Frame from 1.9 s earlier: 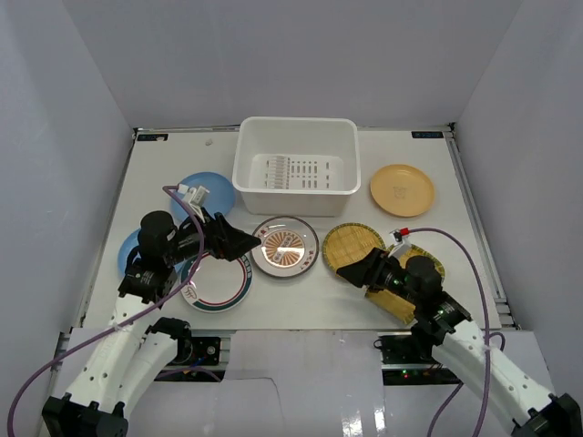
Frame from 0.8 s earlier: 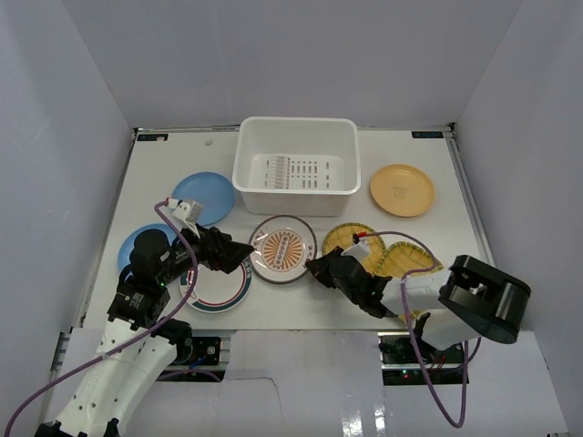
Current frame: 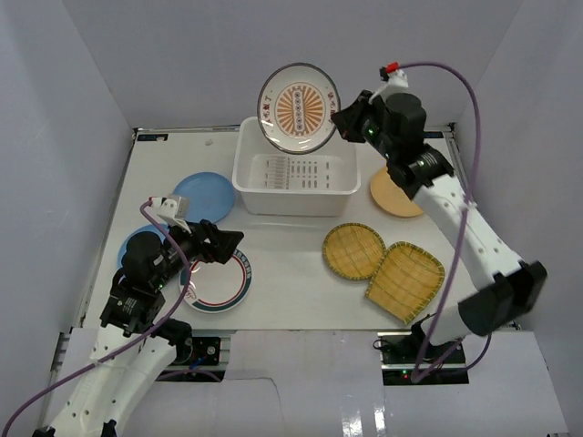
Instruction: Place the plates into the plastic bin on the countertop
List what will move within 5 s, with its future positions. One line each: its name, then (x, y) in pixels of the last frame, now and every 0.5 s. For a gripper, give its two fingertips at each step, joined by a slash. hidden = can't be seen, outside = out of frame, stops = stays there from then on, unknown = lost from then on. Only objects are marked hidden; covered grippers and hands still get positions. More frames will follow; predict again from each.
white plate with orange sunburst pattern: (299, 108) (292, 163) (291, 174) (293, 181) stops
white plate with green and red rim: (216, 279) (216, 279) (216, 279) (216, 279) (215, 279) (254, 256) (304, 124) (306, 154) (306, 177) stops
blue plastic plate: (203, 198) (203, 198) (203, 198) (203, 198) (203, 198) (203, 198) (203, 198) (203, 198) (203, 198) (210, 193) (190, 138)
robot's left gripper: (218, 225)/(242, 232) (219, 225)/(244, 233) (221, 224)/(245, 231) (214, 221)/(239, 226) (208, 219)/(234, 222) (203, 218)/(230, 220) (194, 215)/(217, 205) (177, 203)/(198, 189) (162, 201)/(182, 189) (180, 204)/(185, 201) (172, 197)/(172, 197)
robot's right gripper: (333, 117)/(333, 117) (318, 160)/(318, 160) (308, 156)/(328, 158) (277, 260)/(290, 257) (240, 270)/(246, 272) (286, 254)/(286, 254) (345, 120)/(345, 120) (325, 165)/(327, 166) (320, 145)/(342, 150) (431, 192)/(448, 212) (424, 204)/(438, 224)

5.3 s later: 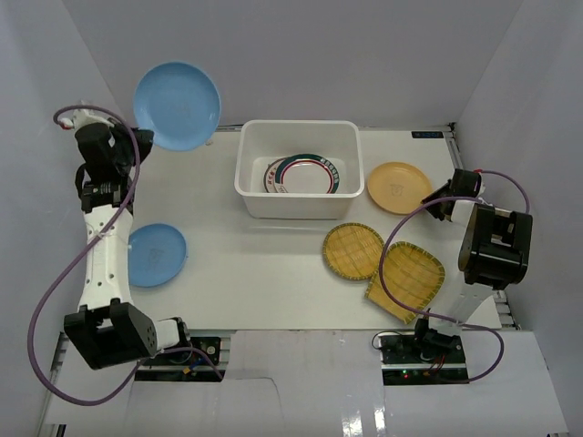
blue plastic plate: (177, 106) (297, 129) (307, 169) (307, 177) (307, 177) (307, 177) (307, 177) (307, 177) hidden hidden hidden
orange plastic plate: (400, 188) (428, 124) (357, 97) (310, 132) (305, 158) (307, 175) (307, 175) (307, 175) (307, 175) (307, 175) hidden
blue plastic plate: (152, 255) (152, 255) (152, 255) (152, 255) (152, 255) (152, 255) (157, 258) (185, 258) (257, 187) (308, 159) (307, 172)
robot's left gripper: (152, 132)/(152, 132) (268, 140)/(268, 140) (272, 162)/(286, 160) (225, 109)/(249, 101) (200, 199)/(224, 202) (192, 199)/(211, 216) (204, 211)/(221, 232) (201, 210)/(221, 229) (234, 233)/(246, 236) (282, 269)/(301, 265) (322, 260)/(339, 257)
robot's right gripper: (423, 201)/(426, 205) (453, 152)/(453, 152) (382, 102)/(382, 102) (347, 137)/(347, 137) (316, 156)/(342, 162) (202, 254)/(228, 245) (178, 254)/(197, 248) (218, 252)/(218, 252) (323, 136)/(323, 136) (339, 164)/(343, 164) (344, 170)/(367, 172)

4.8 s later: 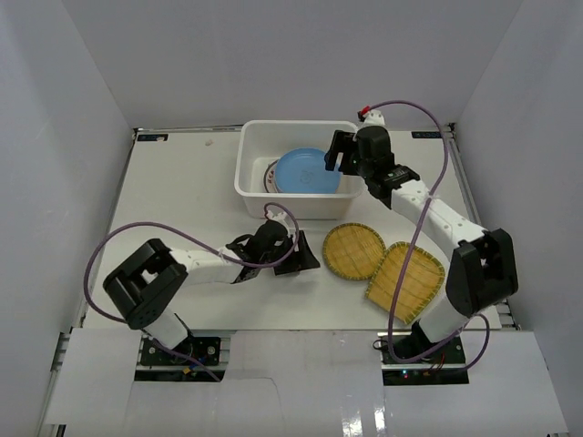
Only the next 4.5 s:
round woven bamboo plate: (354, 251) (349, 251) (318, 255) (305, 211) (289, 138) (297, 162) (305, 171) (307, 174) stops
fan-shaped woven bamboo plate: (405, 281) (406, 281) (406, 282) (411, 283) (425, 264) (419, 226) hidden (286, 152) (286, 168) (285, 168)
robot's left gripper: (300, 268)/(319, 264) (334, 255)/(335, 254) (294, 261)/(294, 261) (274, 221)/(274, 221) (265, 146)/(265, 146) (278, 163)/(278, 163) (260, 148)/(284, 140) (169, 165)/(197, 164) (163, 179)/(192, 178) (184, 196)/(212, 200)
robot's right gripper: (327, 157)/(351, 159) (362, 211)/(382, 212) (382, 248)/(407, 256) (388, 261)/(401, 265) (403, 242)/(406, 243) (411, 202)/(412, 203) (333, 144)/(335, 144) (268, 162)/(269, 161) (257, 161)/(279, 139) (352, 206)/(382, 194)

